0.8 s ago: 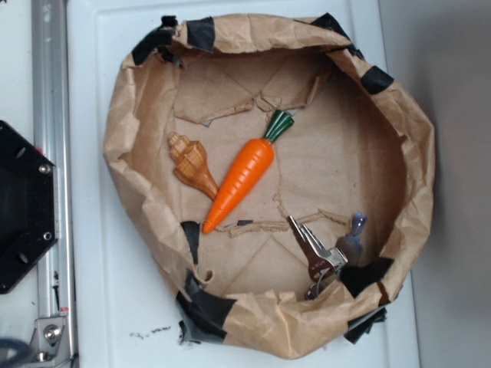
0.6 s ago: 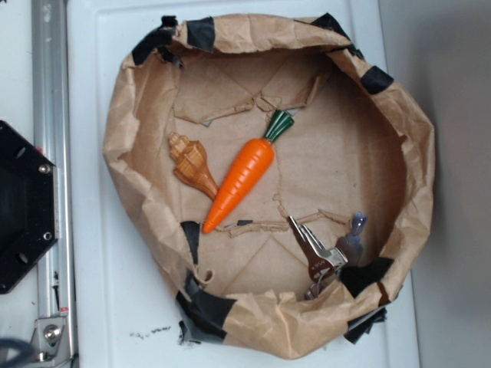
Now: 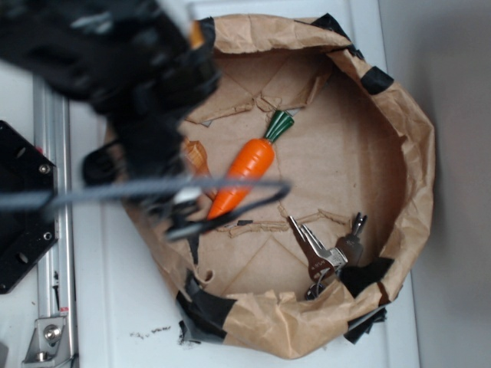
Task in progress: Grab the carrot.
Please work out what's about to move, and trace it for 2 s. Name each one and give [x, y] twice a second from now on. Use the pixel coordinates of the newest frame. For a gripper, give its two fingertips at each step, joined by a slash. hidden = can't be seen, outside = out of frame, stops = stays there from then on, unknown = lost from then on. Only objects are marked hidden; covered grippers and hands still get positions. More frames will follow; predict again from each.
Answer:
orange toy carrot with green top: [246, 170] [247, 174] [249, 182] [261, 155] [269, 138]
robot's right gripper: [141, 87]/[161, 182] [257, 111]/[289, 173] [246, 161]/[272, 211] [259, 155]/[278, 211] [276, 96]/[287, 177]

